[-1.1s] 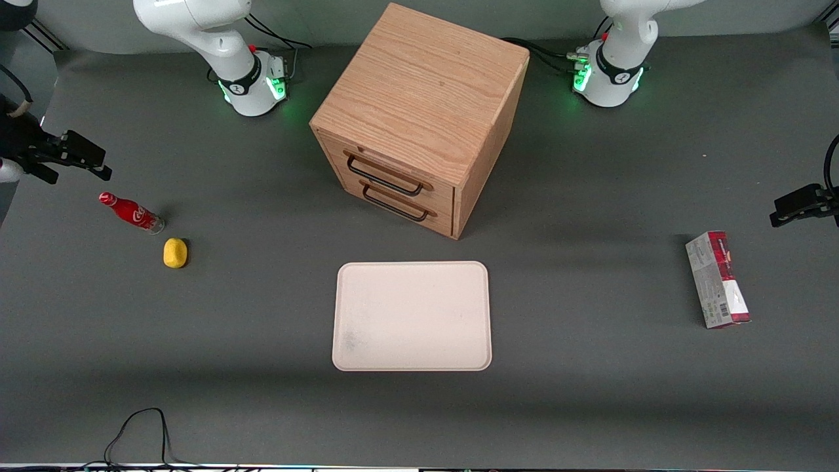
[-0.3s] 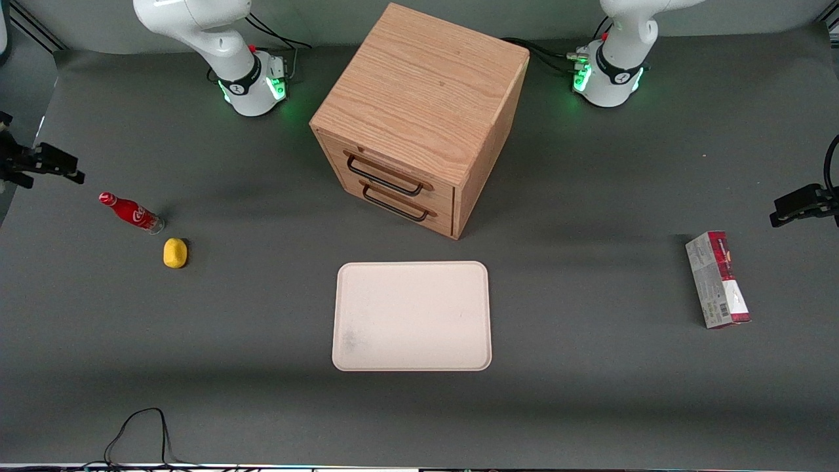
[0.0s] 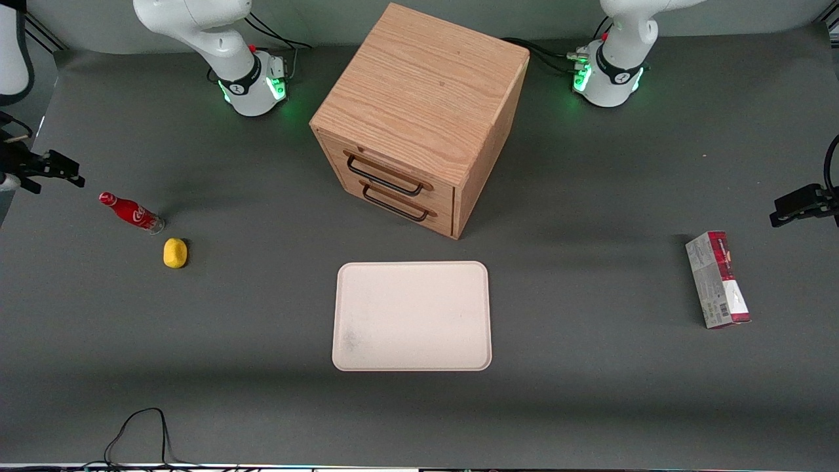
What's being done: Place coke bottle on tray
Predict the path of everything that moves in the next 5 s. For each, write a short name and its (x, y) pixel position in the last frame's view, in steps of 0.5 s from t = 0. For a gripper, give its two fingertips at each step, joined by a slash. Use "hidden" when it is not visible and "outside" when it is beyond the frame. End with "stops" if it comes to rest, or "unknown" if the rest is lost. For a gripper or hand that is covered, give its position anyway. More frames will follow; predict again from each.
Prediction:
red coke bottle: (134, 212) (134, 212) (134, 212) (131, 213) (122, 214) (114, 214) (146, 232) (252, 280) (322, 323) (351, 346) (351, 346)
gripper: (42, 191)/(82, 185) (83, 199)/(119, 194) (100, 207)/(133, 201) (113, 208)/(128, 205) (110, 209)/(123, 205) (73, 209)/(91, 204) (99, 219)/(121, 214) (232, 267)/(252, 261) (318, 326)/(336, 322) (336, 343)/(351, 341) (319, 346)/(359, 340)

